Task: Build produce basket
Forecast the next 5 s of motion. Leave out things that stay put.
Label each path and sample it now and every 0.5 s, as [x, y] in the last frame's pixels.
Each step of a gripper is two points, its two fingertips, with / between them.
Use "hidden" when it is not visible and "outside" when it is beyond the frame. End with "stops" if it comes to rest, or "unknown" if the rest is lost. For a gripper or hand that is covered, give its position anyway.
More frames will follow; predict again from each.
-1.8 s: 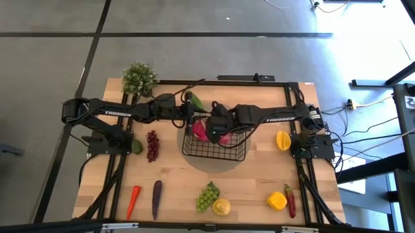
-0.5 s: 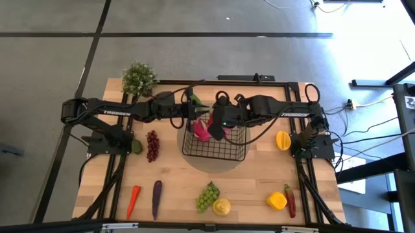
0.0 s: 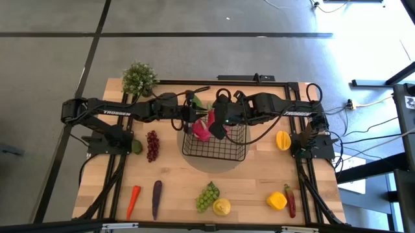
pink dragon fruit: [217, 121] [217, 121] [217, 121] [217, 121] [216, 121] [216, 121] [216, 122] [216, 123] [215, 129] [209, 133] [207, 134]
robot's left gripper: [208, 110]/[207, 113] [207, 107]/[207, 111] [208, 108]/[208, 111] [208, 107]/[208, 110] [208, 106]/[208, 109] [209, 109]/[208, 112] [210, 111]/[209, 114] [209, 113]/[209, 113] [209, 113]/[209, 113] [208, 117]/[208, 117] [211, 119]/[211, 119]
robot's right gripper: [217, 113]/[217, 113] [218, 113]/[218, 113] [218, 113]/[218, 113] [218, 113]/[218, 113] [216, 113]/[216, 113] [215, 114]/[215, 114] [214, 113]/[214, 113] [214, 113]/[214, 113] [212, 118]/[213, 116] [212, 120]/[215, 113] [217, 119]/[219, 112]

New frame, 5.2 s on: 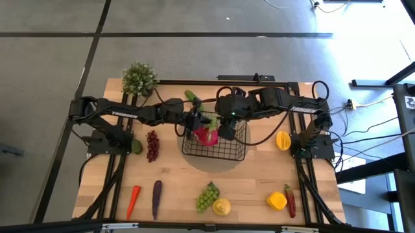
pink dragon fruit: [200, 129] [201, 129] [201, 129] [200, 127] [198, 124] [196, 120] stops
pink dragon fruit: [209, 135] [212, 133] [215, 131] [216, 130] [216, 126] [216, 121] stops
black wire basket: [215, 137] [215, 137] [215, 137] [214, 135] [214, 129] [213, 124] stops
round grey mat: [214, 137] [214, 137] [214, 137] [214, 135] [212, 131] [211, 127] stops
robot's left gripper: [213, 121]/[213, 121] [216, 118]/[216, 118] [218, 120]/[218, 120] [216, 114]/[216, 114] [215, 108]/[215, 111] [214, 104]/[214, 107] [211, 99]/[212, 102] [192, 94]/[193, 97] [170, 109]/[172, 111] [156, 132]/[159, 133] [148, 144]/[151, 144]
robot's right gripper: [218, 118]/[220, 111] [218, 118]/[221, 111] [218, 118]/[221, 111] [218, 118]/[221, 111] [218, 118]/[221, 111] [219, 119]/[222, 111] [225, 115]/[228, 108] [236, 99]/[239, 93] [244, 96]/[248, 91] [249, 106]/[253, 101] [247, 116]/[249, 110]

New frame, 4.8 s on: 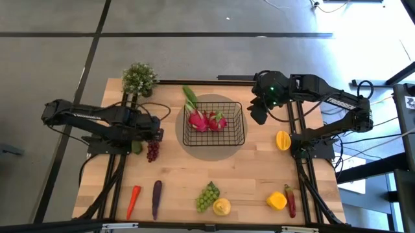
red grape bunch: [152, 146] [152, 146] [152, 146] [152, 146] [151, 147] [155, 142] [168, 124] [189, 113] [208, 121] [218, 121] [232, 110]
robot's left gripper: [149, 141]/[152, 141] [148, 145]/[151, 145] [151, 145]/[154, 145] [152, 146]/[155, 146] [155, 147]/[155, 147] [158, 144]/[158, 144] [169, 126]/[169, 126] [190, 108]/[191, 108] [207, 124]/[207, 124] [218, 117]/[218, 117] [231, 106]/[231, 107]

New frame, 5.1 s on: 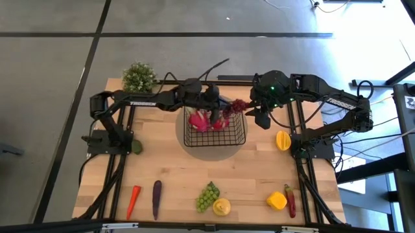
pink dragon fruit: [219, 122] [226, 128] stops
red grape bunch: [234, 108] [230, 106] [227, 111] [224, 114] [223, 113] [223, 116] stops
robot's left gripper: [233, 106]/[233, 106] [231, 101]/[231, 101] [224, 112]/[224, 112] [224, 113]/[224, 113] [223, 110]/[223, 110] [222, 106]/[223, 108] [202, 109]/[203, 111] [177, 127]/[178, 129] [169, 141]/[170, 144] stops
robot's right gripper: [246, 115]/[247, 108] [246, 115]/[247, 108] [246, 115]/[247, 108] [246, 114]/[246, 108] [246, 115]/[246, 108] [246, 114]/[247, 108] [252, 120]/[251, 114] [252, 139]/[251, 132] [250, 171]/[249, 164] [255, 191]/[255, 184] [269, 183]/[271, 177]

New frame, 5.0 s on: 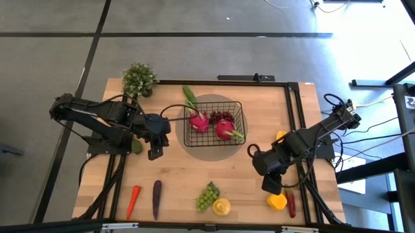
robot's right gripper: [269, 183]/[271, 176] [277, 189]/[278, 182] [277, 192]/[282, 187] [274, 190]/[281, 188] [283, 191]/[289, 187] [279, 194]/[290, 188] [276, 209]/[288, 199] [275, 205]/[286, 196] [275, 206]/[284, 196] [272, 204]/[282, 194] [271, 207]/[282, 195]

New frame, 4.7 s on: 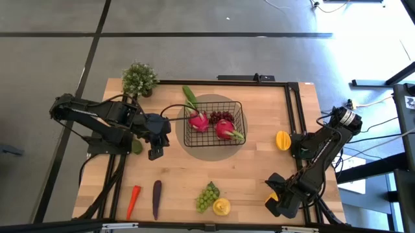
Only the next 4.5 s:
yellow bell pepper: [276, 199] [277, 200] [278, 200] hidden hidden hidden hidden [216, 120] [210, 122] [211, 130]
robot's left gripper: [170, 143]/[170, 146] [170, 143]/[170, 145] [170, 143]/[170, 145] [170, 143]/[170, 146] [170, 143]/[170, 145] [170, 143]/[170, 145] [170, 143]/[170, 146] [176, 137]/[177, 140] [177, 130]/[178, 132] [174, 125]/[174, 128]
robot's right gripper: [271, 206]/[282, 193] [271, 208]/[282, 196] [270, 205]/[282, 194] [270, 202]/[279, 194] [266, 196]/[276, 188] [247, 176]/[257, 168] [227, 146]/[236, 136] [212, 123]/[218, 113] [206, 129]/[210, 119] [206, 137]/[210, 127]

